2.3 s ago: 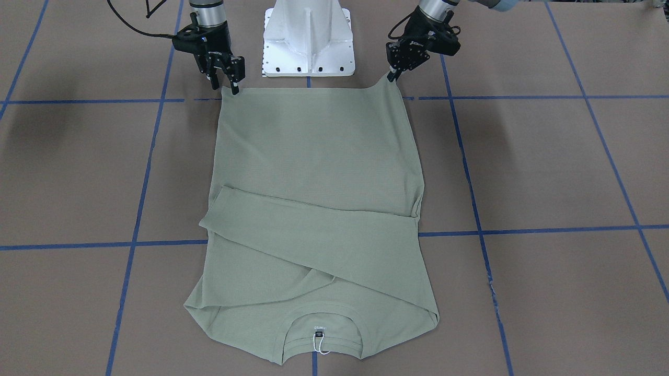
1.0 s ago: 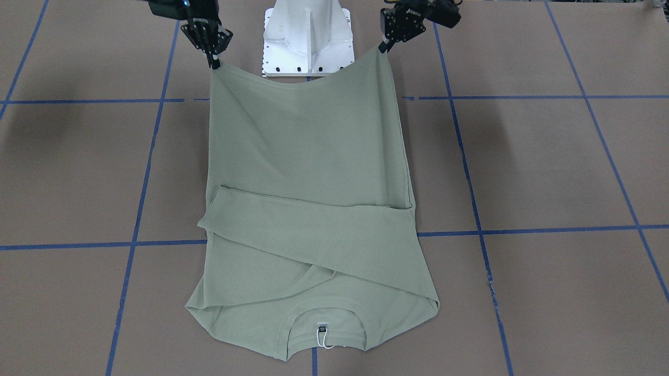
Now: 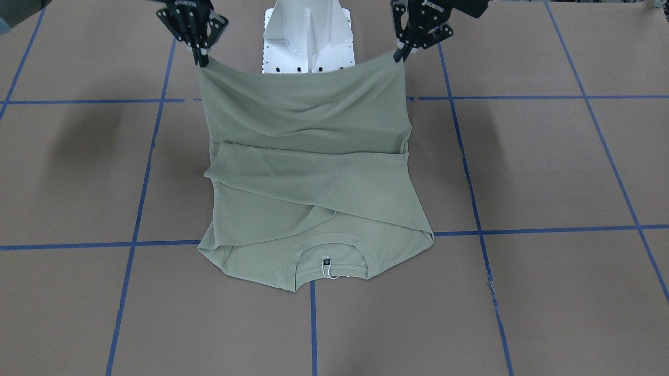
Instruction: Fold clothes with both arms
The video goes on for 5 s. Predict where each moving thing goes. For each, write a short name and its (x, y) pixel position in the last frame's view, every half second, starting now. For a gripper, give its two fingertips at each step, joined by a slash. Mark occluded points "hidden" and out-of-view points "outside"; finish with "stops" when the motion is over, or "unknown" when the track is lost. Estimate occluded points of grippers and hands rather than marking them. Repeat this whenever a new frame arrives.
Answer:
green long-sleeved shirt: (310, 172) (315, 191) (319, 210) stops
robot's left gripper: (398, 64)/(396, 63) (433, 158)/(431, 158) (445, 224)/(443, 223) (449, 249)/(447, 248) (449, 247)/(440, 247) (454, 221)/(417, 214) (434, 164)/(400, 155) (423, 160)/(405, 158) (422, 160)/(404, 159) (416, 156)/(398, 154) (409, 155)/(401, 154)
robot's right gripper: (204, 67)/(203, 67) (210, 156)/(208, 156) (210, 216)/(208, 215) (203, 250)/(201, 250) (202, 260)/(199, 259) (217, 253)/(179, 247) (213, 243)/(168, 239) stops

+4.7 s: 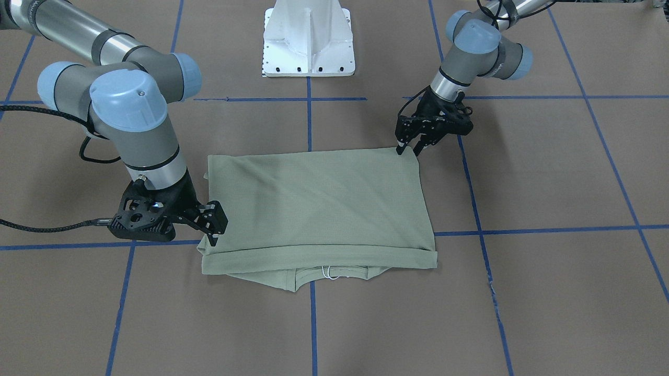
green long-sleeved shirt: (318, 214) (318, 214) (341, 230) (367, 248) (387, 263) (396, 271) (406, 279) stops
robot's left gripper: (415, 155)/(397, 153) (406, 155)/(405, 155) (420, 161)/(420, 161) (483, 225)/(482, 225) (513, 324)/(511, 324) (542, 342)/(518, 338) (537, 311)/(490, 298) (531, 305)/(485, 292) stops
robot's right gripper: (213, 243)/(168, 239) (213, 243)/(168, 239) (213, 243)/(168, 239) (214, 242)/(169, 239) (217, 238)/(171, 235) (238, 230)/(195, 227) (309, 258)/(270, 250) (327, 263)/(302, 257) stops

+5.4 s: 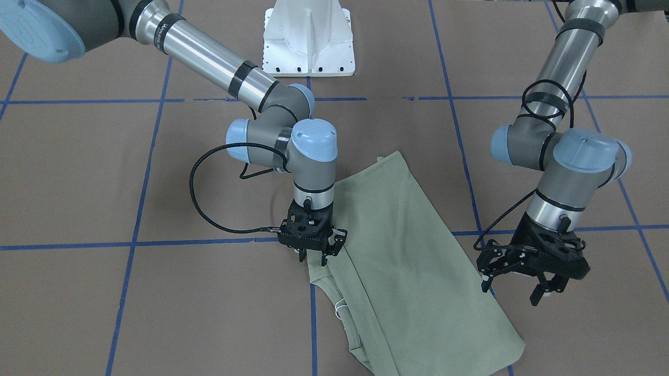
green long-sleeved shirt: (407, 280) (407, 280) (405, 278) (404, 275) (369, 262) (339, 249) (325, 240) (311, 232) stops
robot's left gripper: (530, 302)/(485, 290) (531, 302)/(485, 289) (531, 302)/(486, 289) (531, 302)/(486, 289) (529, 301)/(484, 289) (527, 300)/(482, 288) (523, 299)/(479, 286) (510, 291)/(468, 276) stops
robot's right gripper: (323, 264)/(303, 260) (324, 263)/(305, 259) (321, 261)/(320, 260) (318, 253)/(318, 253) (283, 215)/(283, 215) (252, 173)/(252, 173) (251, 162)/(235, 161) (277, 159)/(239, 159) (287, 170)/(250, 171) (283, 175)/(248, 175) (284, 178)/(253, 177)

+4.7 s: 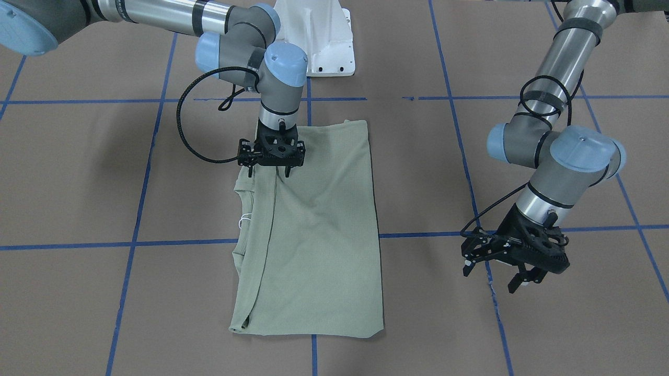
robot's left gripper: (508, 289)/(466, 274) (508, 289)/(466, 274) (508, 290)/(467, 274) (506, 289)/(465, 273) (505, 288)/(464, 273) (503, 288)/(462, 272) (498, 285)/(457, 268) (493, 282)/(453, 265) (484, 277)/(445, 260) stops
robot's right gripper: (285, 175)/(251, 175) (281, 179)/(251, 178) (272, 180)/(243, 180) (248, 175)/(219, 175) (220, 170)/(189, 170) (241, 172)/(203, 174) (271, 193)/(229, 197) (280, 219)/(239, 223) (264, 224)/(225, 230) (243, 230)/(204, 235) (195, 241)/(153, 248)

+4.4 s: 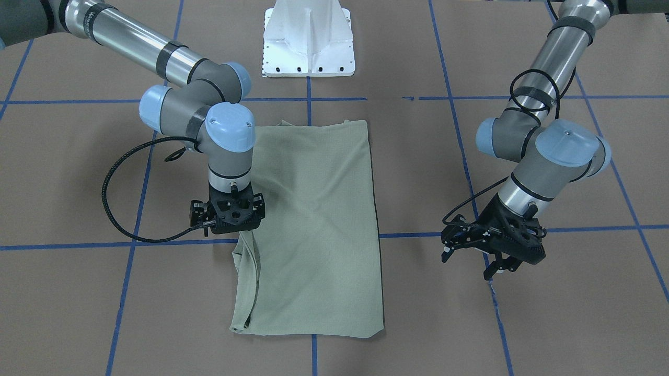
robot's left gripper: (483, 276)/(444, 260) (483, 276)/(444, 260) (482, 276)/(443, 259) (478, 275)/(439, 257) (476, 274)/(437, 255) (478, 271)/(439, 252) (478, 271)/(439, 252) stops
robot's right gripper: (248, 228)/(209, 233) (202, 241)/(160, 247) (208, 244)/(164, 251) (243, 252)/(199, 256) (244, 265)/(202, 269) (257, 268)/(215, 271) (256, 266)/(215, 269) (240, 272)/(198, 277) (193, 278)/(148, 285) (187, 271)/(140, 280) (188, 252)/(141, 259)

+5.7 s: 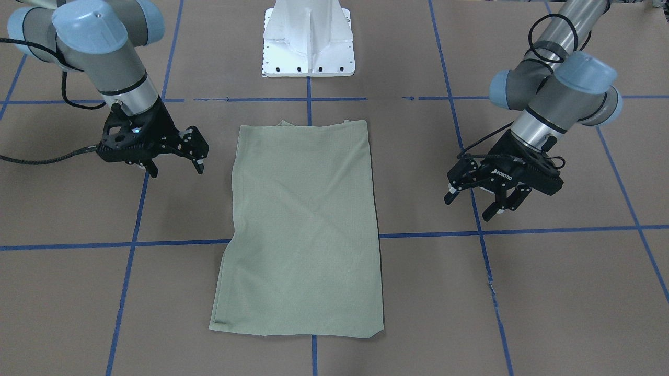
robot's left gripper: (482, 220)/(447, 205) (451, 153)/(420, 138) (423, 129)/(395, 118) (398, 124)/(374, 119) (383, 122)/(363, 120) (375, 128)/(354, 128) (370, 127)/(349, 127) (367, 127)/(347, 127) (364, 127)/(348, 127) (359, 128)/(350, 128) (353, 128)/(353, 128)
robot's right gripper: (200, 174)/(158, 177) (207, 137)/(171, 140) (213, 125)/(182, 128) (219, 124)/(191, 124) (223, 125)/(197, 124) (224, 127)/(197, 125) (223, 127)/(197, 126) (223, 128)/(196, 126) (223, 129)/(196, 127) (225, 129)/(198, 127) (240, 132)/(215, 127)

